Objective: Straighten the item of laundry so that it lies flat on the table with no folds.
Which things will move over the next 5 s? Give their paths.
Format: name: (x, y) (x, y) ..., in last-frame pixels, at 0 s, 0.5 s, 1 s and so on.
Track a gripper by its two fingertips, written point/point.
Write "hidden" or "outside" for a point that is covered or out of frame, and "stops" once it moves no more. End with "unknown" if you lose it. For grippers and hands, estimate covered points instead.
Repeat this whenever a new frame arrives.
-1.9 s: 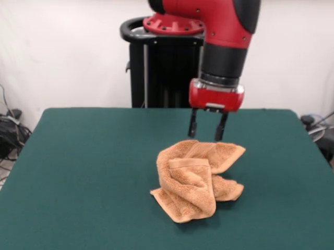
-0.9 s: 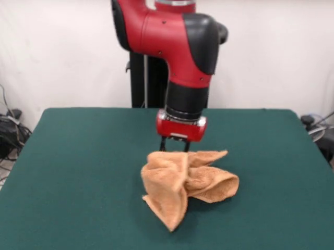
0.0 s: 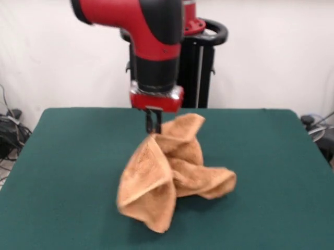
orange towel: (168, 174) (127, 153) (117, 164) (115, 166) stops
gripper: (159, 136)/(159, 136) (102, 102)/(102, 102) (54, 81)/(54, 81) (89, 82)/(89, 82) (117, 108)/(115, 108) (131, 122)/(111, 121) (155, 154)/(137, 154) (161, 162)/(144, 161) (147, 146)/(129, 144) (121, 154)/(104, 150) (122, 168)/(106, 165)

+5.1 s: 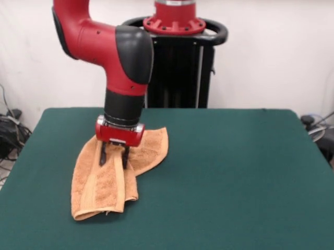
orange towel: (115, 166) (127, 166) (157, 161) (112, 142) (73, 128) (63, 115) (83, 122) (112, 177) (121, 194) stops
gripper: (122, 168)/(106, 165) (124, 166)/(123, 166) (162, 153)/(162, 153) (129, 130)/(128, 130) (65, 114)/(65, 114) (48, 102)/(47, 102) (79, 84)/(79, 84) (115, 82)/(94, 79) (114, 87)/(92, 84) (112, 122)/(91, 119) (120, 153)/(99, 150)

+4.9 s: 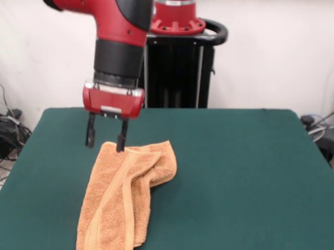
gripper: (118, 150)/(97, 147) (129, 164)/(110, 162) (136, 170)/(118, 168) (137, 171)/(128, 171) (136, 172)/(136, 172) (139, 175)/(130, 174) (151, 175)/(133, 174) (158, 176)/(140, 176) (158, 178)/(140, 177) (151, 173)/(134, 171) (147, 166)/(130, 163)

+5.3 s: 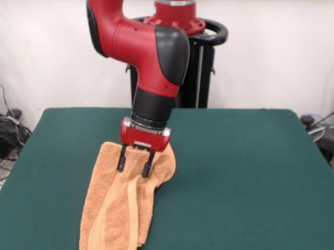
gripper: (142, 175)/(125, 171) (137, 179)/(120, 175) (138, 179)/(121, 175) (147, 173)/(129, 170) (154, 178)/(136, 175) (158, 190)/(141, 187) (158, 194)/(141, 189) (158, 194)/(141, 188) (158, 193)/(141, 188) (156, 188)/(139, 183) (143, 176)/(125, 169)

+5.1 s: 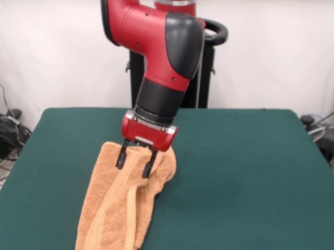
orange towel: (122, 196) (122, 196) (122, 196) (122, 196) (123, 197) (127, 197) (126, 191) (105, 170) (73, 132) (46, 104) (103, 113)
gripper: (143, 176)/(125, 169) (139, 183)/(122, 177) (139, 189)/(123, 183) (140, 189)/(123, 183) (140, 199)/(123, 194) (136, 197)/(136, 197) (140, 186)/(139, 186) (109, 155)/(108, 155) (75, 108)/(74, 108) (52, 80)/(52, 80) (98, 79)/(98, 79)

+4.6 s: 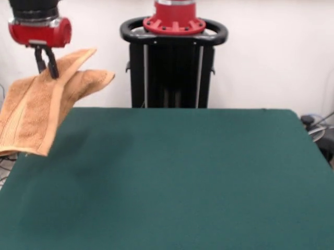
orange towel: (44, 102) (110, 115) (152, 160) (164, 183) (164, 183) (164, 183) (164, 183) (164, 184) (165, 184) (159, 184) (140, 178)
gripper: (53, 77)/(52, 77) (109, 82)/(109, 82) (169, 94)/(150, 93) (146, 106)/(127, 104) (154, 133)/(135, 131) (177, 153)/(160, 152) (184, 182)/(166, 181) (183, 184)/(166, 183) (172, 184)/(171, 184) (167, 183)/(167, 183) (143, 172)/(143, 172)

